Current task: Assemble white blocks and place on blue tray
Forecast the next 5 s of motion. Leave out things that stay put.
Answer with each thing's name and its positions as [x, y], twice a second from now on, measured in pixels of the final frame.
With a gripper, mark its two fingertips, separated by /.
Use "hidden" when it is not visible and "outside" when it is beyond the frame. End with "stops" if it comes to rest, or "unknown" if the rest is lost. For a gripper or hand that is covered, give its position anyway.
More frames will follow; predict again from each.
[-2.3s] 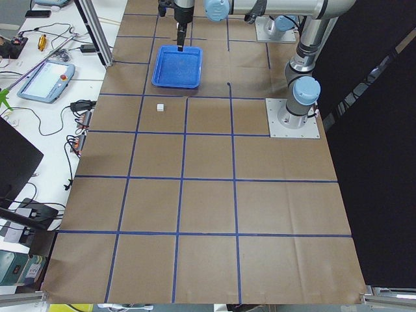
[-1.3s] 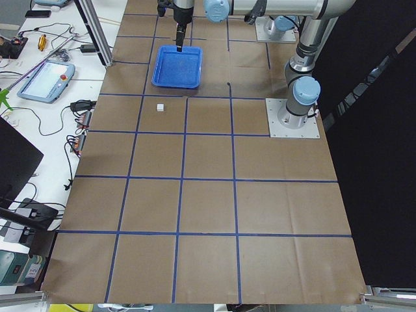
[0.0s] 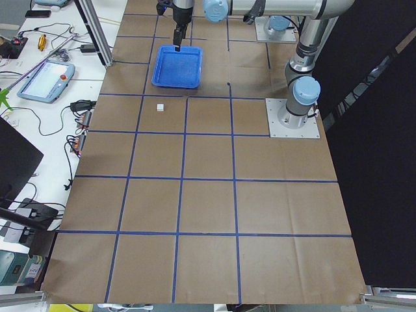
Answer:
robot's left gripper: [178, 51]/[183, 39] [178, 51]/[183, 39] [176, 50]/[182, 38] [177, 51]/[182, 39] [171, 56]/[182, 46] [161, 70]/[175, 62] [151, 82]/[165, 75] [147, 94]/[159, 85] [155, 104]/[164, 93] [157, 112]/[165, 101] [157, 113]/[165, 102]
robot's right gripper: outside outside outside outside [189, 3]/[176, 3] [186, 17]/[173, 16] [188, 25]/[175, 23] [190, 27]/[177, 26] [187, 27]/[179, 26] [184, 27]/[179, 26] [179, 20]/[174, 19]

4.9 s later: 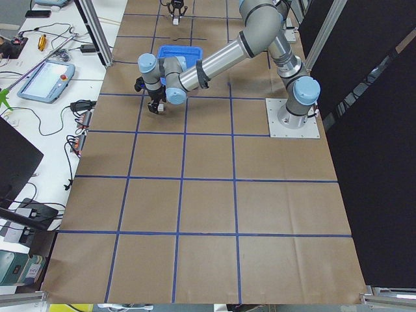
small white block: [160, 107] [160, 100] [160, 92] [165, 84] [173, 77] [181, 70] [185, 67] stops
small white block: [176, 21] [177, 13] [179, 5] [181, 2] [182, 2] [183, 2] [185, 2] [186, 3] hidden hidden hidden
robot's left gripper: [157, 113]/[165, 101] [160, 111]/[163, 106] [157, 103]/[161, 98] [164, 79]/[170, 77] [177, 67]/[183, 67] [181, 69]/[187, 69] [185, 68]/[191, 68] [178, 62]/[193, 62] [176, 52]/[192, 51] [182, 37]/[199, 34] [179, 38]/[195, 32]
robot's right gripper: [181, 23]/[176, 22] [179, 13]/[174, 12] [184, 7]/[178, 7] [187, 2]/[182, 2] [189, 4]/[183, 3] [189, 4]/[184, 4] [190, 4]/[185, 4] [191, 5]/[185, 5] [193, 7]/[187, 7] [193, 14]/[188, 14] [193, 30]/[188, 29]

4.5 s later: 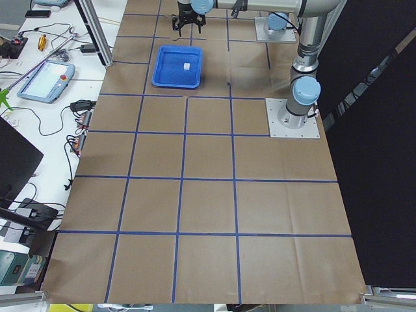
small white block: hidden hidden [186, 47] [186, 51] [186, 56] [186, 60] stops
robot's left gripper: [182, 37]/[199, 34] [180, 38]/[194, 32] [180, 42]/[189, 33] [182, 43]/[188, 33] [179, 42]/[182, 31] stops
robot's right gripper: [193, 15]/[188, 14] [193, 31]/[188, 30] [192, 46]/[186, 44] [190, 54]/[184, 53] [190, 59]/[184, 57] [191, 61]/[185, 60] [190, 63]/[185, 62] stops

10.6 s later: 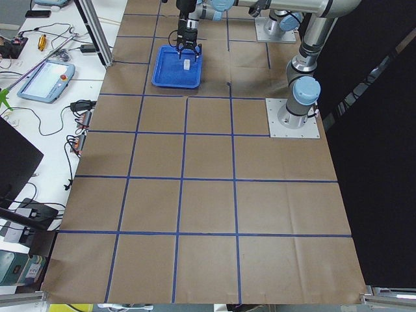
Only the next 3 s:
robot's right gripper: [196, 63]/[182, 60] [195, 61]/[182, 58] [195, 51]/[181, 48] [192, 33]/[179, 30] [194, 14]/[185, 8] outside outside

